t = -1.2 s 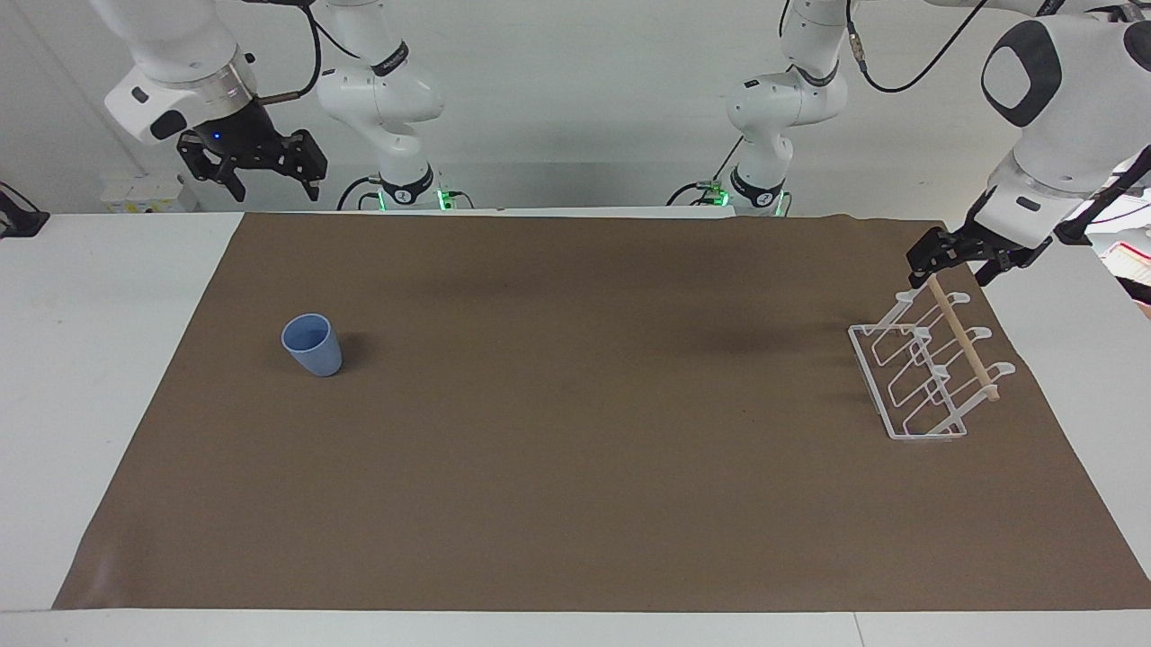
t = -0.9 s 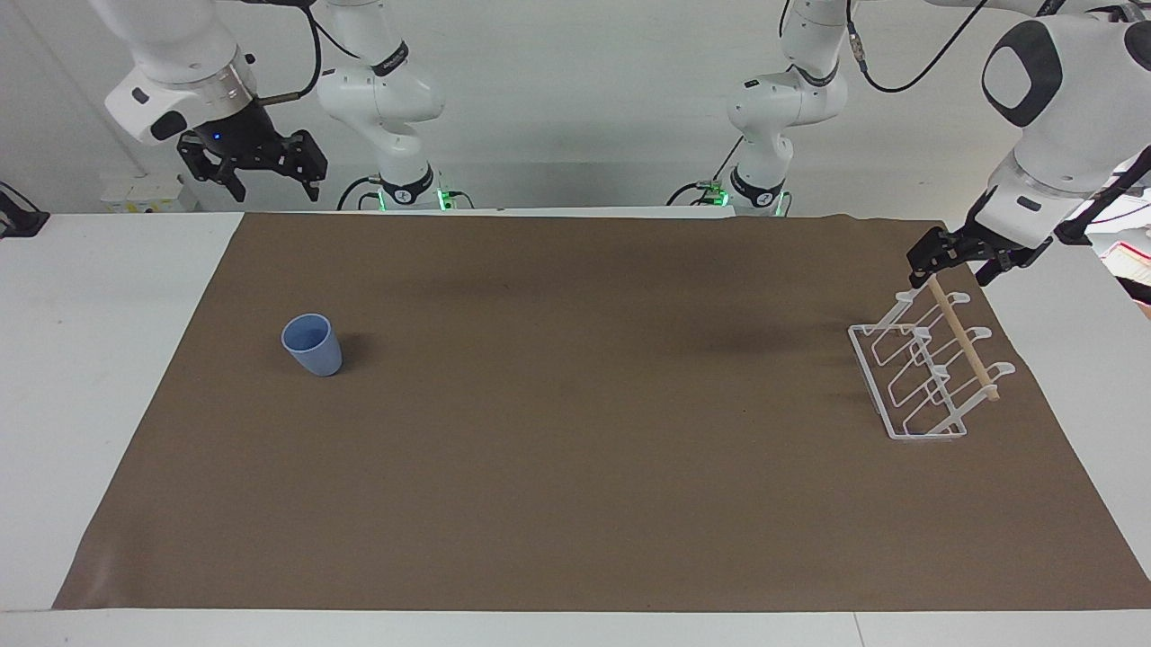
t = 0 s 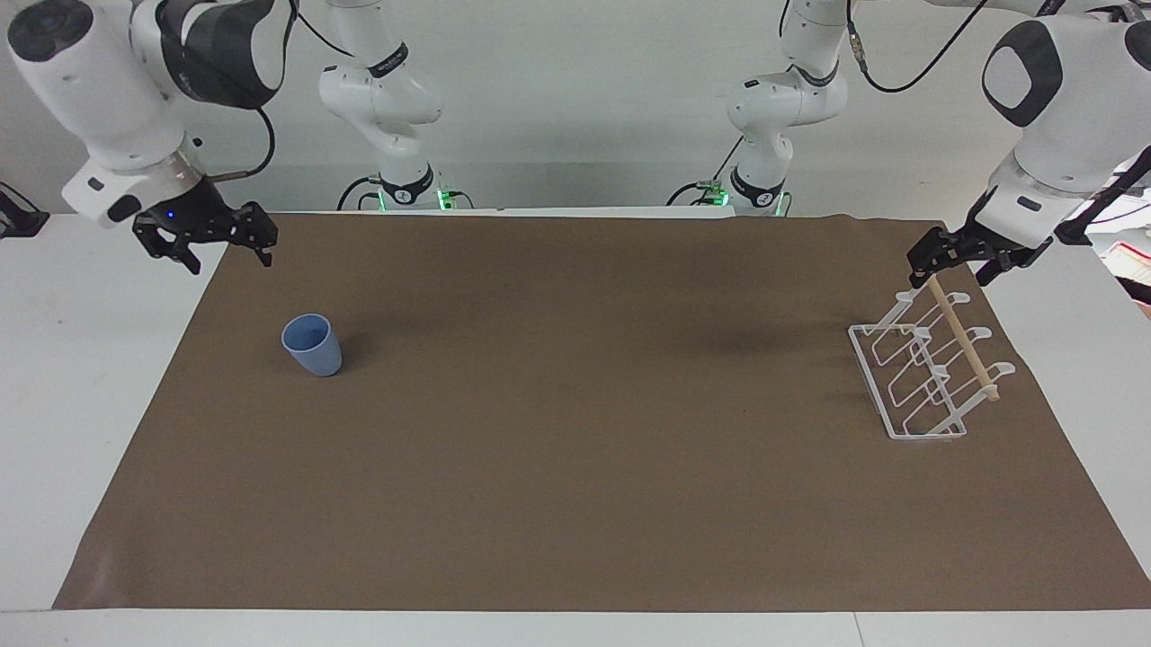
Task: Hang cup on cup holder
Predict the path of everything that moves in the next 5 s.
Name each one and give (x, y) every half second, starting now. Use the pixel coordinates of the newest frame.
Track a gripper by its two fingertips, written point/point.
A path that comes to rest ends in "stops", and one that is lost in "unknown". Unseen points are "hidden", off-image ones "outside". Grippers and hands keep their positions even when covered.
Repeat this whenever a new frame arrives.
blue cup: (313, 345) (313, 345) (313, 345) (315, 336) (376, 306) (488, 266) (572, 240) (604, 229) (614, 223) (615, 223) (640, 240)
robot's left gripper: (920, 281)/(983, 278) (920, 281)/(983, 278) (920, 281)/(983, 278) (920, 281)/(983, 278) (915, 281)/(978, 278) (839, 294)/(878, 272) (707, 276)/(714, 232) (665, 263)/(666, 215) (639, 250)/(640, 202) (637, 248)/(635, 211) (646, 255)/(641, 217)
robot's right gripper: (200, 267)/(266, 260) (241, 339)/(293, 328) (253, 351)/(301, 341) (292, 348)/(300, 346) (349, 314)/(352, 313) (487, 273)/(488, 272) (560, 247)/(561, 246) (594, 235)/(595, 234) (602, 233)/(603, 231) (600, 232)/(601, 231) (566, 254)/(582, 241)

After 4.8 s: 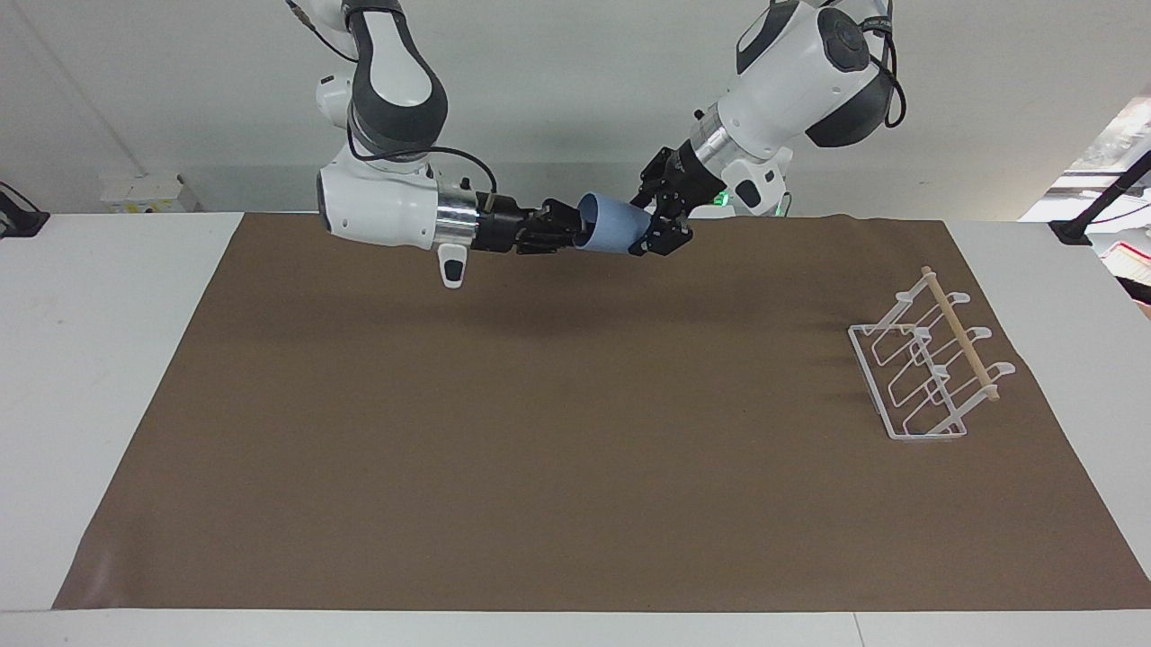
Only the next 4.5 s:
blue cup: (615, 223) (681, 264) (826, 300) (955, 341) (958, 353) (943, 372) (924, 390) stops
robot's left gripper: (635, 248)/(632, 211) (722, 286)/(712, 250) (878, 301)/(865, 266) (977, 352)/(967, 309) (980, 368)/(971, 325) (964, 382)/(956, 341) (957, 401)/(950, 349) (958, 385)/(952, 329) (952, 332)/(981, 280) (922, 306)/(974, 286)
robot's right gripper: (595, 237)/(602, 231) (447, 280)/(485, 258) (289, 257)/(349, 252) (204, 206)/(274, 210) (237, 213)/(304, 211) (237, 208)/(304, 207) (231, 213)/(298, 211) stops

